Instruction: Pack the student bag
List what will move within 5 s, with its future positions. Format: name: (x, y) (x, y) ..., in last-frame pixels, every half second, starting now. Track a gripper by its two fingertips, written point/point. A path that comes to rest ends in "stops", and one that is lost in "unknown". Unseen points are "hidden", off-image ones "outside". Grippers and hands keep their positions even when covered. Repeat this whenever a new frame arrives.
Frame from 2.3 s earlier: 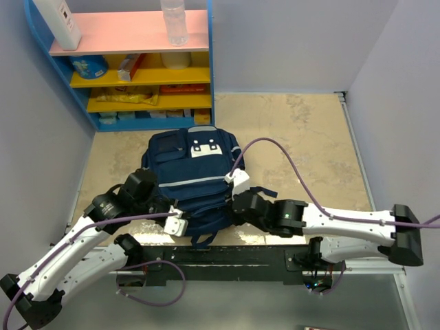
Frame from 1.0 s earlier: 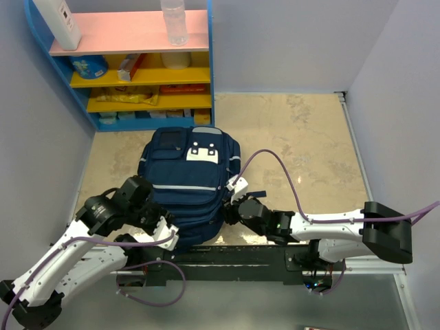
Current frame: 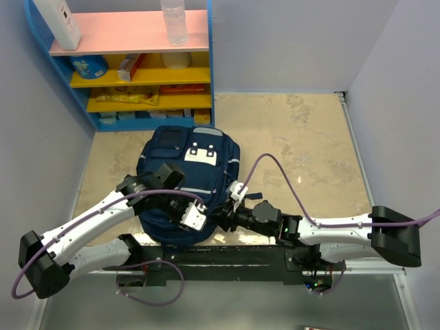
navy blue backpack: (187, 184) (188, 184) (188, 182) (187, 176) stops
robot's left gripper: (201, 214)/(196, 225) (198, 220)/(197, 224) (193, 217)/(193, 217) (192, 206)/(192, 206) (191, 209)/(191, 209) (192, 210)/(192, 210) (191, 210)/(191, 210) (187, 216)/(187, 219) stops
robot's right gripper: (208, 216)/(212, 211) (205, 217)/(207, 214) (207, 223)/(210, 217) (207, 230)/(213, 220) (199, 218)/(205, 209) (199, 218)/(204, 210) (198, 216)/(198, 216) (201, 218)/(201, 218) (199, 225)/(199, 225) (193, 233)/(196, 227) (195, 232)/(199, 224)

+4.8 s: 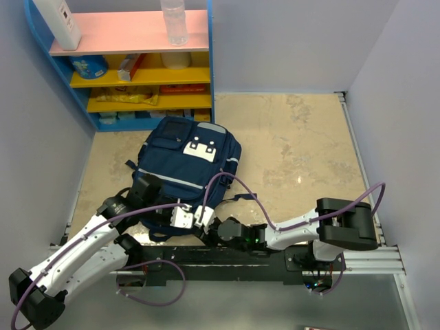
robot's right gripper: (193, 233)/(197, 225) (197, 226)/(201, 218) (194, 224)/(196, 218) (190, 223)/(190, 222) (190, 221)/(190, 221) (189, 224)/(191, 220) (192, 223)/(192, 223) (191, 226)/(198, 215) (190, 222)/(194, 216) (190, 220)/(190, 220) (186, 223)/(186, 223)

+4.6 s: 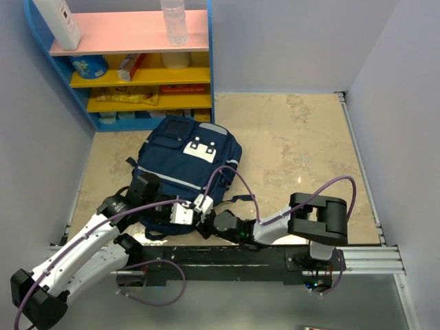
robot's left gripper: (184, 211)/(184, 213) (183, 209)/(183, 212) (180, 207)/(179, 217) (180, 205)/(178, 223) (176, 201)/(174, 222) (176, 206)/(175, 213) (176, 208)/(176, 210) (179, 208)/(179, 214) (183, 206)/(182, 218) (186, 207)/(186, 207) (186, 208)/(186, 208)
robot's right gripper: (188, 221)/(188, 221) (186, 223)/(186, 223) (193, 218)/(193, 218) (200, 229)/(202, 226) (187, 228)/(192, 221) (181, 224)/(185, 219) (183, 221)/(183, 221) (196, 220)/(196, 220) (200, 218)/(205, 212) (206, 217)/(210, 211) (200, 219)/(207, 207)

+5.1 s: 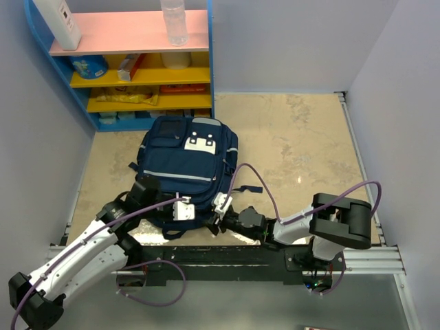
robot's right gripper: (199, 219)/(206, 207) (200, 210)/(206, 200) (198, 210)/(203, 201) (193, 219)/(198, 209) (196, 214)/(197, 213) (200, 218)/(200, 218) (205, 224)/(205, 224) (204, 221)/(204, 221) (208, 213)/(208, 213) (213, 215)/(218, 210) (207, 216)/(211, 210)

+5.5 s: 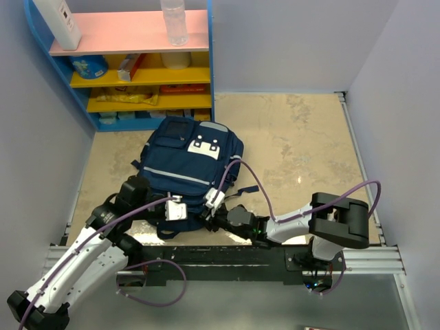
navy blue backpack: (189, 173) (190, 175) (190, 175) (191, 176) (191, 176) (191, 179) (197, 180) (205, 181) (213, 182) stops
robot's left gripper: (182, 208)/(182, 208) (183, 206)/(183, 206) (182, 207)/(182, 207) (183, 204)/(183, 204) (179, 205)/(179, 205) (182, 212)/(182, 212) (179, 211)/(179, 211) (177, 207)/(177, 207) (204, 182)/(200, 212) (187, 135)/(200, 162) unknown
robot's right gripper: (194, 215)/(198, 210) (197, 215)/(197, 215) (198, 218)/(198, 218) (201, 214)/(201, 214) (200, 214)/(200, 214) (209, 227)/(209, 227) (229, 219)/(229, 219) (239, 188)/(239, 188) (258, 180)/(262, 180) (251, 165)/(276, 168) unknown

